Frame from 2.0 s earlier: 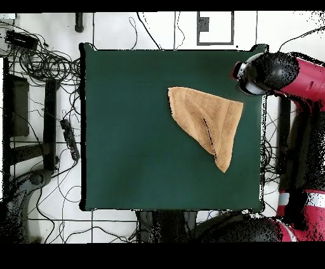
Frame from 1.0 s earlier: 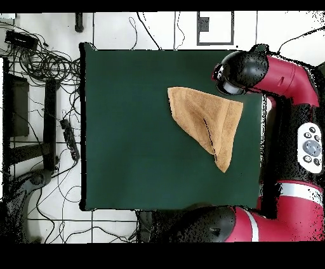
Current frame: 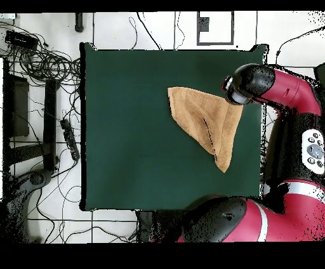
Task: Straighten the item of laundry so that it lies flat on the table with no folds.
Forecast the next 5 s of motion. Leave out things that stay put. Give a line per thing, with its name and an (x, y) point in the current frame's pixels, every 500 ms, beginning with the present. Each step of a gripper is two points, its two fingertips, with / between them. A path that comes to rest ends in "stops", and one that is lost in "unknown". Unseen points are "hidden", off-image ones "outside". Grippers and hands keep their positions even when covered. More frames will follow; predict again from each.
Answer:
gripper: (232, 88)/(241, 93) (229, 90)/(238, 95) (225, 95)/(234, 99) (224, 100)/(232, 104) (221, 101)/(230, 105) (221, 101)/(230, 106) (223, 102)/(223, 102) (223, 102)/(223, 102) (225, 101)/(225, 101) (235, 96)/(235, 96) (251, 86)/(251, 86)

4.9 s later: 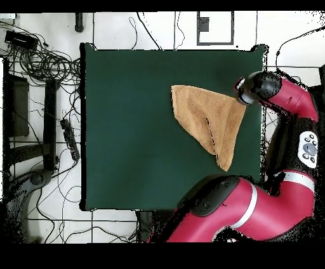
gripper: (247, 90)/(247, 90) (254, 82)/(254, 82) (255, 79)/(255, 79) (256, 82)/(256, 82) (248, 88)/(248, 88) (238, 91)/(238, 91) (228, 86)/(228, 86) (214, 81)/(214, 81) (210, 82)/(210, 82) (206, 76)/(213, 85) (199, 76)/(206, 85)

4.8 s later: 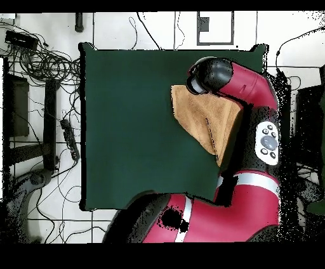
gripper: (202, 75)/(209, 84) (203, 79)/(209, 87) (215, 85)/(221, 93) (208, 85)/(215, 92) (200, 83)/(207, 90) (196, 75)/(203, 82) (179, 68)/(187, 74) (169, 71)/(177, 77) (177, 75)/(185, 81) (185, 76)/(193, 83) (183, 77)/(191, 84)

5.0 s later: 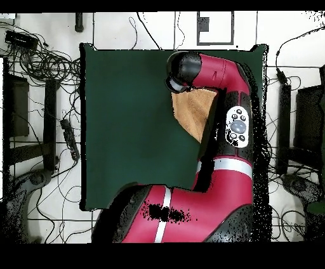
orange towel: (211, 118) (211, 118) (211, 118) (211, 118) (210, 118) (210, 118) (210, 118) (210, 118) (204, 116) (196, 113) (190, 111)
gripper: (183, 79)/(191, 85) (180, 82)/(188, 88) (180, 79)/(188, 86) (177, 84)/(184, 91) (176, 87)/(183, 94) (176, 87)/(183, 94) (180, 91)/(180, 91) (180, 91)/(180, 91) (178, 91)/(178, 91) (160, 94)/(160, 94) (159, 87)/(159, 87)

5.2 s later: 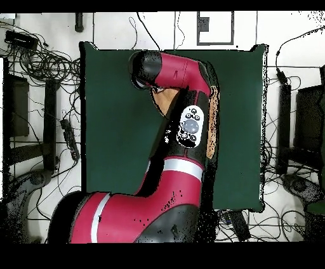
orange towel: (189, 110) (187, 107) (186, 106) (186, 106) (186, 107) (184, 107) (184, 108) (191, 111) (196, 118) (207, 136) (229, 157)
gripper: (163, 81)/(163, 81) (160, 77)/(160, 77) (160, 77)/(160, 77) (162, 83)/(162, 83) (162, 86)/(162, 86) (154, 86)/(154, 86) (157, 94)/(157, 94) (191, 107)/(191, 107) (213, 133)/(213, 133) (226, 163)/(226, 163) (259, 189)/(259, 189)

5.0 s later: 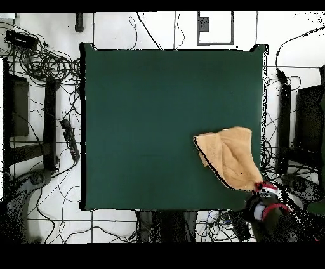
orange towel: (229, 157) (237, 164) (231, 160) (218, 155) (210, 156) (207, 156) (201, 155) (191, 150) (184, 143) (177, 136) (169, 127)
gripper: (257, 187)/(257, 187) (266, 194)/(266, 194) (251, 188)/(251, 188) (211, 172)/(211, 172) (185, 166)/(185, 166) (182, 167)/(182, 167) (174, 158)/(174, 158) (166, 148)/(166, 148) (163, 137)/(163, 137) (152, 125)/(152, 125) (147, 110)/(147, 110)

